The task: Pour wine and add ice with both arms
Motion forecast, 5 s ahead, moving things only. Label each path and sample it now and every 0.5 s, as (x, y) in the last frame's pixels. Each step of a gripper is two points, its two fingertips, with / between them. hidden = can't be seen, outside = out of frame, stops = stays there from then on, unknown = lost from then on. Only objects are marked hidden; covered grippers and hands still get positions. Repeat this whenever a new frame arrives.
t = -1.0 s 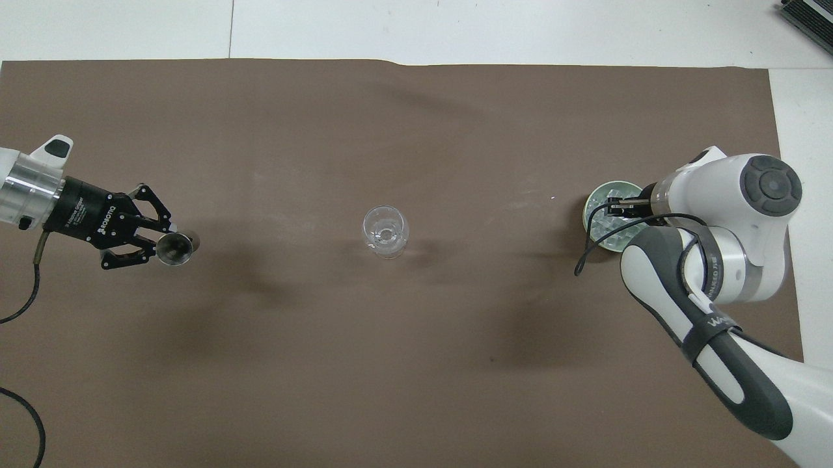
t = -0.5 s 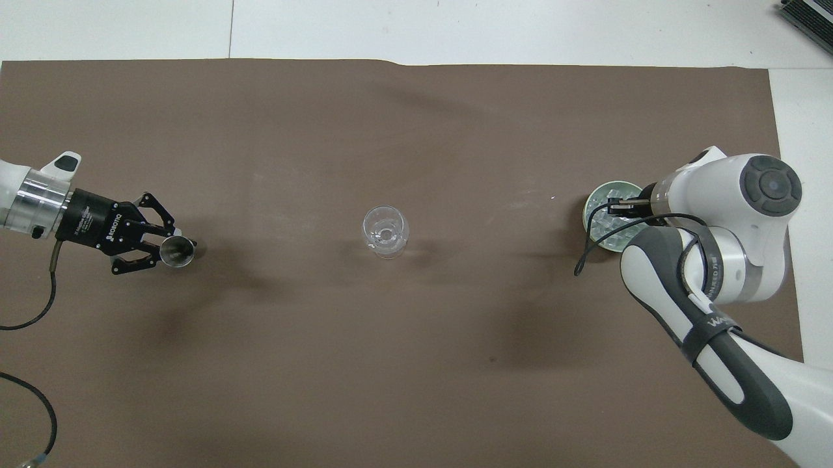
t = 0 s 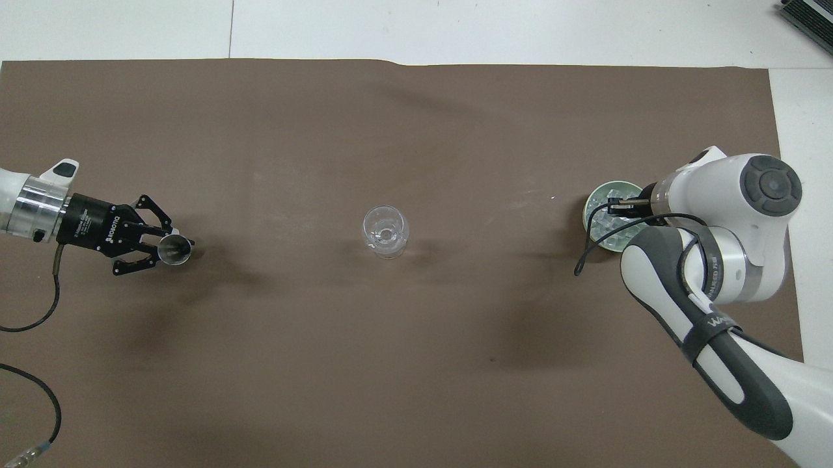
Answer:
small metal measuring cup: (177, 250) (177, 244) (191, 252) (196, 256) stops
robot's left gripper: (187, 245)/(184, 256) (196, 243)/(195, 254) (205, 250)/(204, 260) (211, 255)/(210, 266) (211, 256)/(210, 267) (211, 258)/(209, 268) (210, 257)/(208, 274) (203, 242)/(197, 289) (203, 242)/(197, 289) (190, 234)/(184, 282) (145, 215)/(133, 265)
robot's right gripper: (633, 209)/(617, 208) (650, 200)/(634, 200) (673, 201)/(655, 201) (703, 208)/(683, 207) (692, 198)/(672, 197) (605, 187)/(585, 185) (465, 210)/(445, 207) (417, 223)/(398, 221) (384, 231)/(383, 231) (384, 229)/(382, 229) (406, 223)/(374, 221)

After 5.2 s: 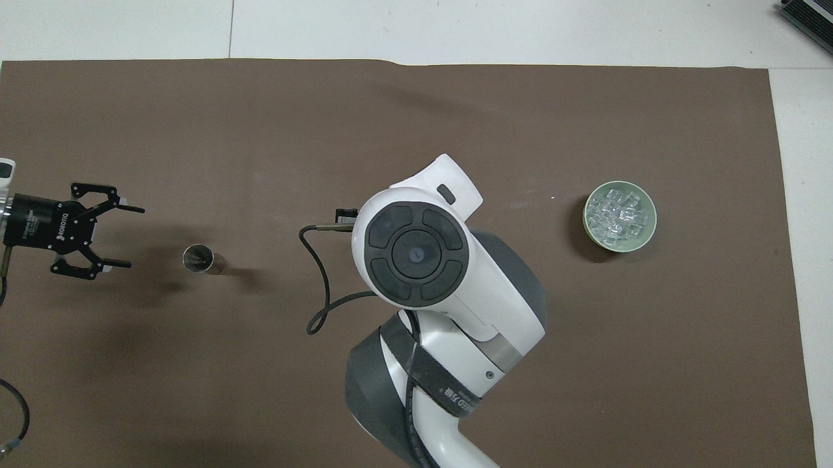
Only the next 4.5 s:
robot's left gripper: (123, 204)/(110, 254) (82, 174)/(59, 226) (33, 155)/(2, 207) outside outside (11, 213)/outside (39, 243)/outside (57, 246)/outside (56, 240)/outside (53, 240)/outside
robot's right gripper: (422, 215)/(373, 210) (518, 186)/(453, 175) (635, 167)/(567, 154) (709, 187)/(638, 179) (724, 202)/(652, 197) (736, 210)/(661, 205) (741, 205)/(665, 200) (756, 209)/(679, 202) stops

